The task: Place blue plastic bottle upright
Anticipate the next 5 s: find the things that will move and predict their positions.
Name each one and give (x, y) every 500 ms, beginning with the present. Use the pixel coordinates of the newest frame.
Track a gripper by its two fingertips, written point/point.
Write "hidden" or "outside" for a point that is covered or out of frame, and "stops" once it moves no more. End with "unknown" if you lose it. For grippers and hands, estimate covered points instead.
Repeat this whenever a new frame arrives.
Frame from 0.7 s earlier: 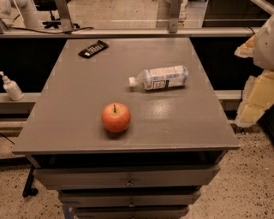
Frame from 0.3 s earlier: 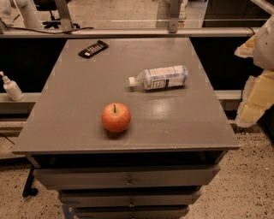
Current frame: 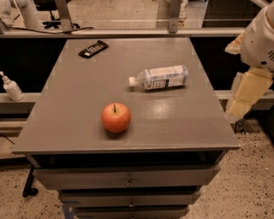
clear plastic bottle with white cap: (161, 78) (161, 78) (161, 78) (161, 78) (161, 78) (161, 77) (161, 74) (159, 69) (156, 60) (149, 50) (144, 44)
robot gripper: (229, 120)/(226, 50) (199, 101)/(197, 43) (178, 91)/(177, 41) (165, 89)/(165, 44) (159, 93)/(160, 52) (157, 90)/(158, 64) (154, 85)/(156, 69) (153, 78)/(155, 63) (148, 67)/(149, 52) (140, 55)/(142, 41) (134, 49)/(138, 35)

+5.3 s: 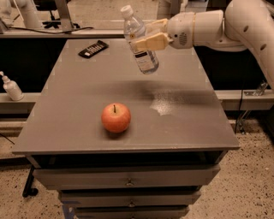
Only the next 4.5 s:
clear plastic bottle with white cap: (141, 42) (142, 49) (143, 56) (146, 57) (148, 57) (148, 57) (149, 55) (151, 53) stops
robot gripper: (132, 46)/(137, 32) (133, 52)/(140, 40) (136, 58)/(143, 46) (140, 58)/(147, 48) (142, 59)/(150, 50) (142, 59)/(150, 49) (143, 59)/(151, 48) (144, 62)/(155, 46) (144, 73)/(161, 41) (161, 76)/(180, 44)

